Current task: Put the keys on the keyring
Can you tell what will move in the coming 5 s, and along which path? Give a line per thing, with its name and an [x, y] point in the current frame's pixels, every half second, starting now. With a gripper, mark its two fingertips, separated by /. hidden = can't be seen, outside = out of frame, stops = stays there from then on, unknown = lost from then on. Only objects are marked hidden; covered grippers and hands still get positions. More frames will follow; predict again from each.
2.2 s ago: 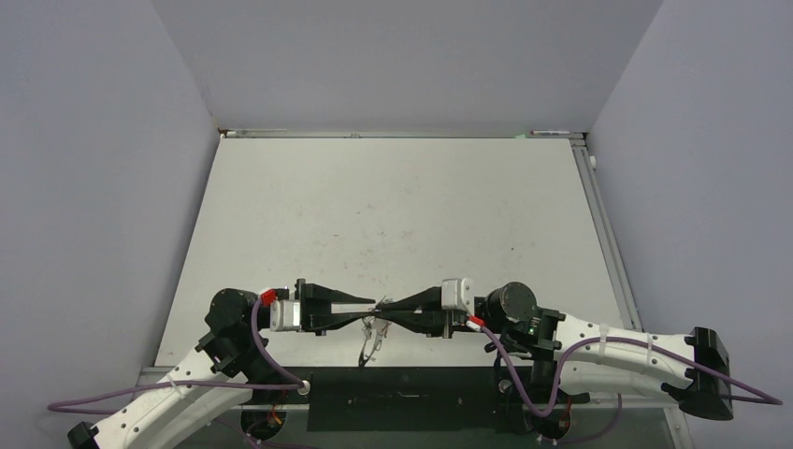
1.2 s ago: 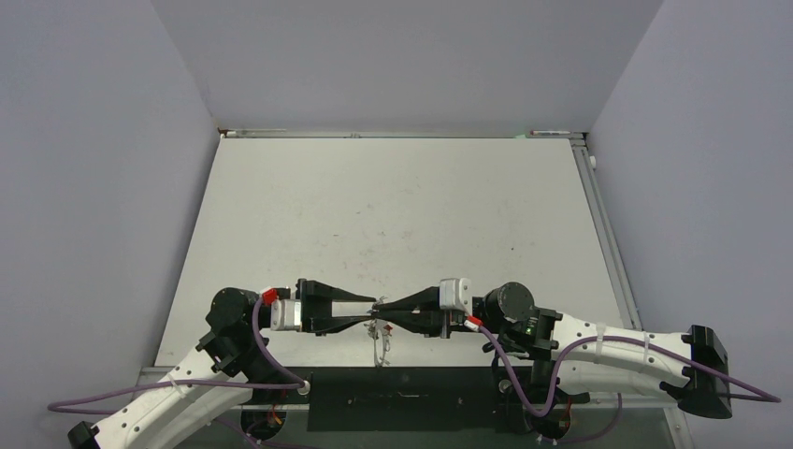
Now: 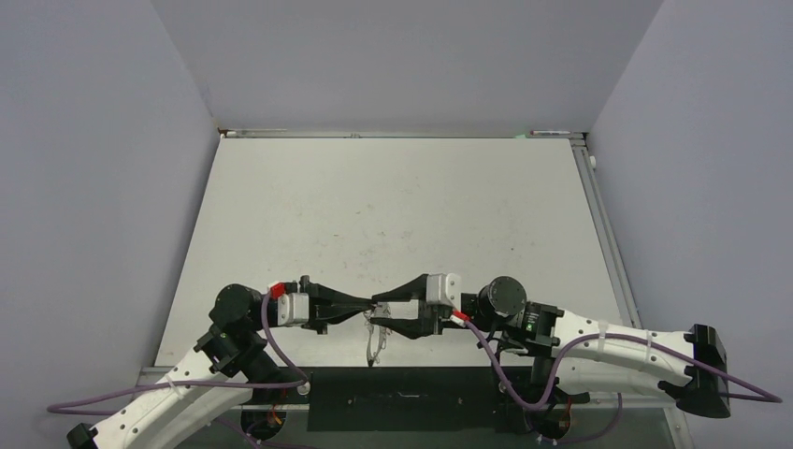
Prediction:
metal keyring plate: [377, 326] [382, 322] [383, 322] [383, 321] [383, 320] [385, 319] [387, 319] [389, 320] [395, 317] [395, 318] [390, 324]
key with black tag: [370, 350] [377, 321] [378, 322] [378, 322] [377, 320] [378, 320] [380, 321] [382, 323] [389, 321] [390, 322] [384, 329]
robot's left gripper: [375, 301]/[375, 305] [376, 299]/[377, 302] [377, 295]/[378, 298] [377, 295]/[378, 298] [377, 295]/[378, 298] [377, 295]/[378, 298] [377, 295]/[378, 298] [377, 295]/[378, 298] [369, 278]/[374, 309] [368, 285]/[371, 301] [373, 293]/[374, 307]
robot's right gripper: [371, 317]/[372, 297] [386, 290]/[390, 261] [379, 313]/[378, 296] [380, 305]/[380, 293] [380, 303]/[381, 292] [380, 303]/[381, 292] [380, 302]/[380, 292] [378, 301]/[378, 296] [390, 299]/[391, 294] [387, 307]/[387, 302] [382, 310]/[382, 305]

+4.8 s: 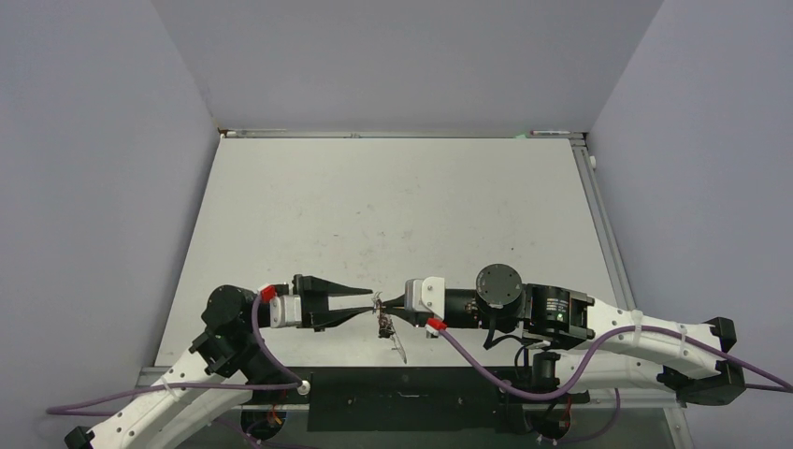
metal keyring plate: [390, 324] [388, 325] [386, 324] [386, 324] [387, 324] [389, 323] [390, 322] [389, 319] [391, 312] [391, 305] [389, 304]
key with red tag: [387, 326] [384, 327] [380, 328] [379, 327] [380, 325] [380, 323] [379, 324] [382, 320] [383, 312] [384, 306] [389, 299]
key with black tag: [384, 329] [383, 330] [379, 329] [378, 329] [381, 327] [383, 326] [386, 327] [385, 324] [382, 315] [382, 307] [381, 302]
robot's left gripper: [371, 291]/[373, 305] [374, 293]/[375, 315] [376, 299]/[376, 309] [376, 299]/[376, 309] [375, 298]/[375, 306] [375, 297]/[376, 304] [375, 297]/[376, 304] [375, 296]/[376, 300] [375, 292]/[375, 296] [375, 289]/[375, 292] [366, 267]/[374, 295]
robot's right gripper: [382, 309]/[382, 304] [382, 310]/[382, 305] [380, 310]/[380, 305] [377, 309]/[377, 304] [377, 308]/[377, 303] [379, 306]/[379, 301] [379, 306]/[379, 301] [378, 300]/[379, 295] [375, 290]/[376, 284] [372, 281]/[374, 276] [378, 280]/[380, 275]

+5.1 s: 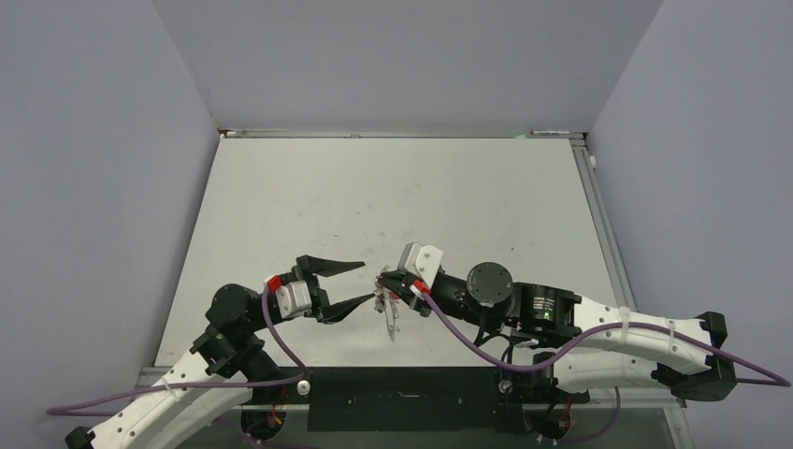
metal keyring plate: [388, 304] [382, 306] [383, 304] [383, 301] [380, 291] [378, 291] [377, 293] [376, 295] [386, 295] [396, 295] [402, 299]
key with red tag: [390, 298] [384, 304] [385, 303] [385, 298] [379, 290] [379, 292] [381, 297] [383, 301] [387, 300] [391, 298] [404, 280]
key with blue tag: hidden hidden hidden hidden hidden hidden hidden hidden hidden [399, 269] [415, 292]
key with black tag: [380, 301] [375, 301] [380, 305] [382, 309] [378, 305] [372, 305] [366, 306] [362, 306] [376, 301] [390, 297] [402, 307]
robot's left gripper: [364, 264]/[373, 291] [372, 266]/[378, 287] [378, 275]/[382, 296] [381, 279]/[383, 296] [380, 285]/[381, 288] [377, 284]/[378, 288] [377, 284]/[378, 288] [374, 279]/[374, 282] [376, 269]/[377, 272] [384, 268]/[385, 271] [414, 290]/[416, 292]
robot's right gripper: [378, 279]/[380, 274] [378, 280]/[380, 275] [380, 278]/[381, 273] [375, 279]/[377, 274] [376, 278]/[378, 273] [390, 287]/[392, 282] [393, 291]/[394, 286] [395, 299]/[406, 273] [411, 300]/[425, 275] [413, 298]/[436, 268] [435, 288]/[461, 264]

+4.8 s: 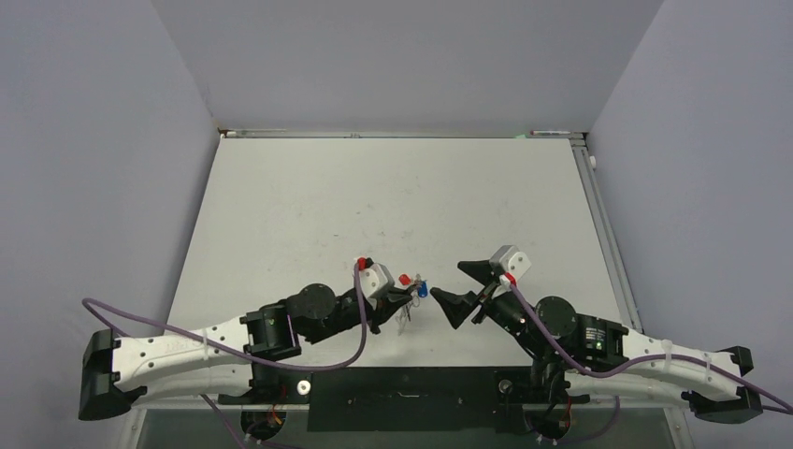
metal keyring plate: [406, 304] [394, 289] [381, 274] [381, 280] [381, 279] [382, 268] [386, 257] [385, 249] stops
key with red tag: [404, 280] hidden hidden hidden hidden [347, 258] [347, 256] stops
key with blue tag: [423, 290] [400, 296] [378, 301] hidden hidden hidden hidden hidden hidden hidden [363, 279]
key with black tag: [403, 311] [401, 297] [400, 283] [387, 310] [380, 323] [381, 314] [387, 300] [392, 289] [391, 284] stops
robot's left gripper: [409, 292]/[410, 294] [389, 284]/[391, 286] [362, 291]/[365, 293] [368, 311]/[370, 313] [365, 316]/[367, 317] [365, 304]/[367, 305] [380, 286]/[383, 287] [379, 278]/[382, 279] [375, 278]/[384, 283] [346, 266]/[382, 278] [285, 243]/[326, 251]
robot's right gripper: [430, 289]/[456, 263] [440, 285]/[467, 263] [433, 287]/[461, 265] [432, 287]/[460, 266] [431, 288]/[459, 268] [427, 290]/[455, 270] [426, 291]/[455, 271] [425, 292]/[453, 272] [425, 291]/[454, 272] [430, 286]/[459, 269] [439, 275]/[472, 259]

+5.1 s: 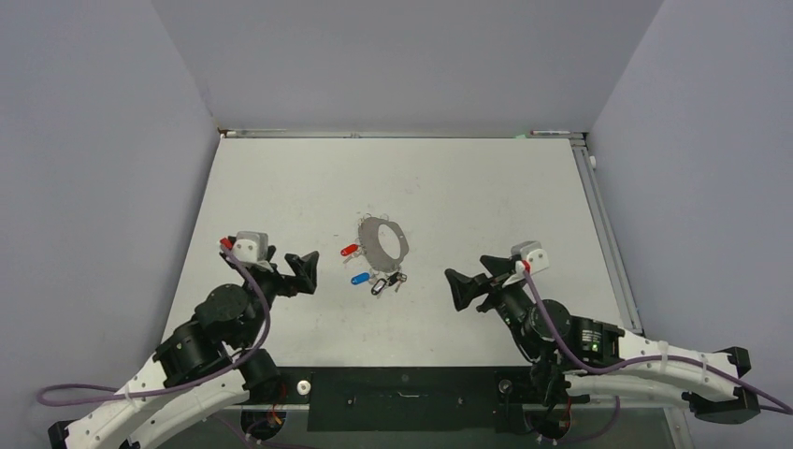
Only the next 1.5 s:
robot's right gripper: [446, 270]/[480, 256] [492, 265]/[520, 258] stops

